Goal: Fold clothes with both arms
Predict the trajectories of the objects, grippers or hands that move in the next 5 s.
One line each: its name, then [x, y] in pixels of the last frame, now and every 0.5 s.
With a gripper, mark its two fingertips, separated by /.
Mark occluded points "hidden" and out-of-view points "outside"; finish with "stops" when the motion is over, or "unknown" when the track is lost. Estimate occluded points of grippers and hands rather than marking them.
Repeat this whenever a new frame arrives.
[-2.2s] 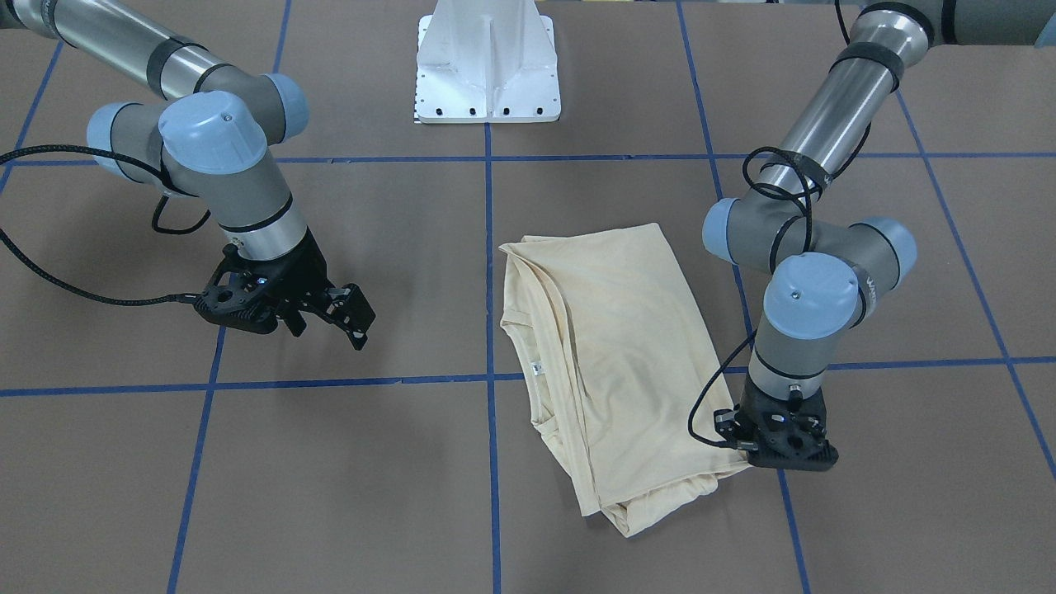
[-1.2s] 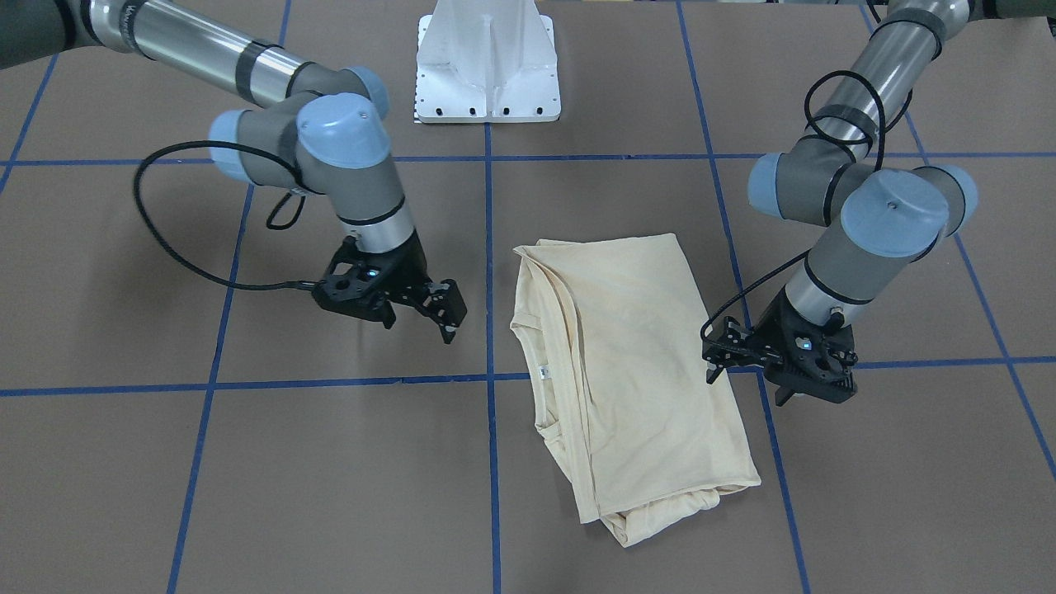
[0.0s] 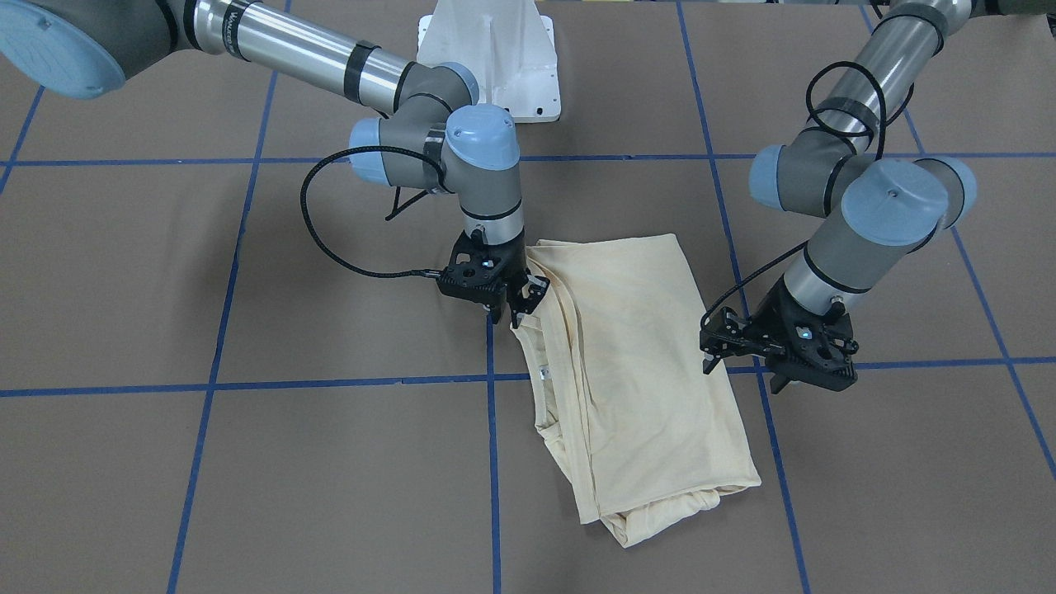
cream shirt: [632, 381] [632, 381] [632, 381] [632, 381] [632, 381] [632, 381] [589, 358] [552, 337] [538, 328] stops
robot's right gripper: [516, 325]/[497, 321] [515, 328]/[497, 324] [520, 327]/[502, 323] [523, 324]/[505, 320] [522, 324]/[506, 320] [522, 321]/[522, 321] [496, 306]/[496, 305] [435, 253]/[434, 253] [451, 254]/[423, 249] [510, 280]/[459, 271] [496, 281]/[481, 278]

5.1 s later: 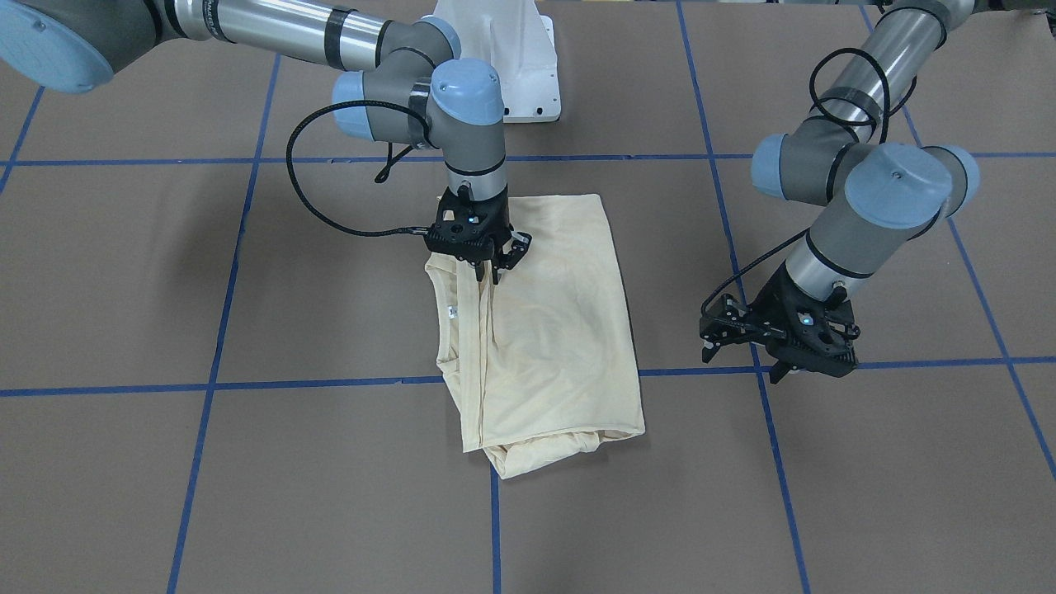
robot's left gripper: [768, 380]/[706, 360] [769, 380]/[706, 360] [767, 379]/[706, 359] [754, 370]/[693, 351] [663, 277]/[610, 260] [615, 214]/[567, 203] [599, 208]/[579, 206] [605, 208]/[584, 206] [605, 208]/[583, 206] [598, 206]/[583, 205] [596, 206]/[584, 204]
robot's right gripper: [494, 280]/[480, 278] [475, 279]/[475, 279] [426, 286]/[425, 285] [439, 294]/[393, 290] [442, 285]/[389, 280] [431, 273]/[380, 267] stops

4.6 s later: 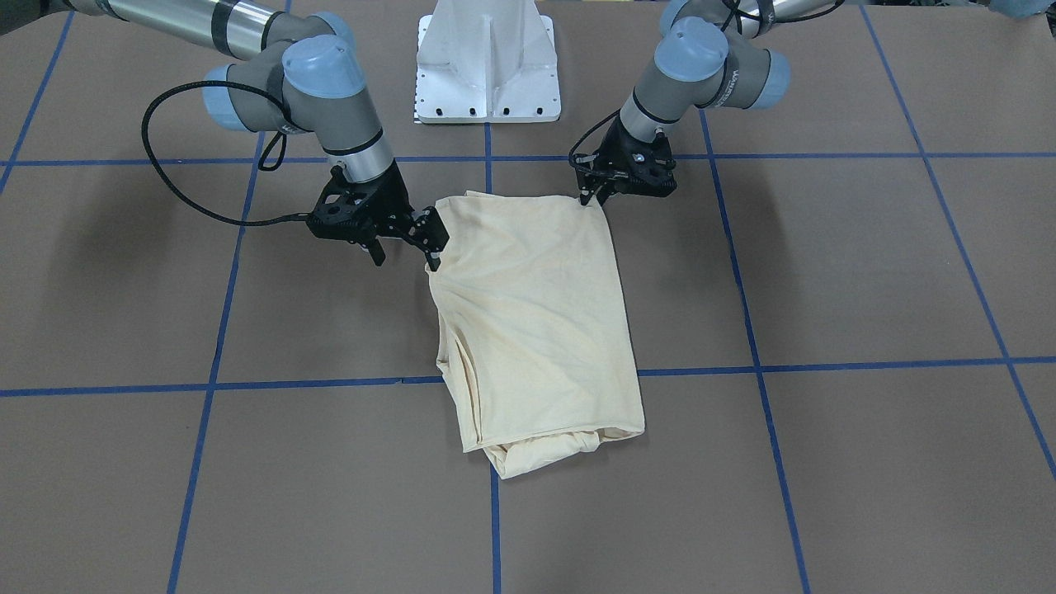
cream shirt: [538, 328] [538, 328] [538, 328] [537, 328] [536, 327] [534, 326] [533, 323] [531, 319] [527, 305] [520, 278] [513, 251]
robot's left gripper: [597, 206]/[583, 204] [596, 206]/[584, 204] [590, 204]/[589, 204] [589, 203]/[588, 203] [588, 202]/[587, 202] [588, 201]/[586, 201] [587, 201]/[586, 201] [584, 197]/[583, 197] [562, 147]/[560, 147] [557, 69]/[556, 69] [552, 115]/[550, 114]
robot's right gripper: [434, 269]/[383, 263] [436, 267]/[385, 262] [449, 258]/[404, 244] [472, 233]/[435, 208] [481, 217]/[449, 190] [488, 221]/[463, 195] [482, 213]/[476, 207] [479, 204]/[477, 203] [464, 143]/[462, 142] [443, 93]/[442, 92] [453, 155]/[452, 154]

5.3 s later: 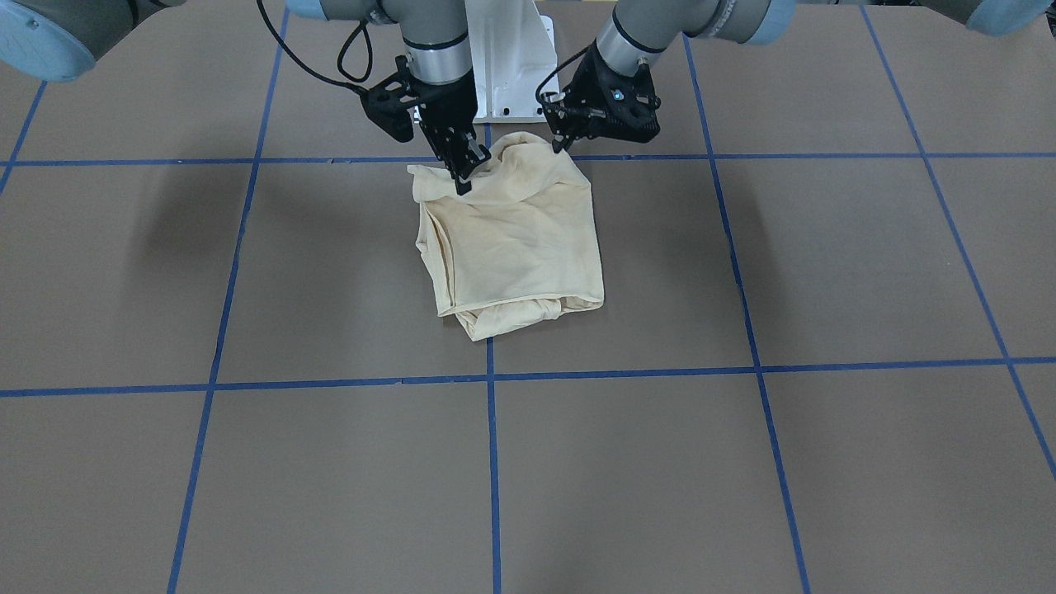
cream shirt: [510, 236] [514, 262] [513, 266] stops
robot's left gripper: [563, 166]/[562, 166] [590, 243]/[588, 243] [603, 282]/[601, 282] [626, 300]/[598, 300] [690, 310]/[628, 297] [783, 320]/[719, 295] [955, 316]/[885, 285] [1049, 282]/[978, 255] outside/[1036, 238] outside outside
robot's right gripper: [465, 202]/[463, 201] [471, 255]/[469, 254] [460, 280]/[458, 279] [476, 323]/[458, 312] [512, 324]/[463, 296] [458, 311]/[400, 289] [238, 294]/[170, 284] outside outside outside outside

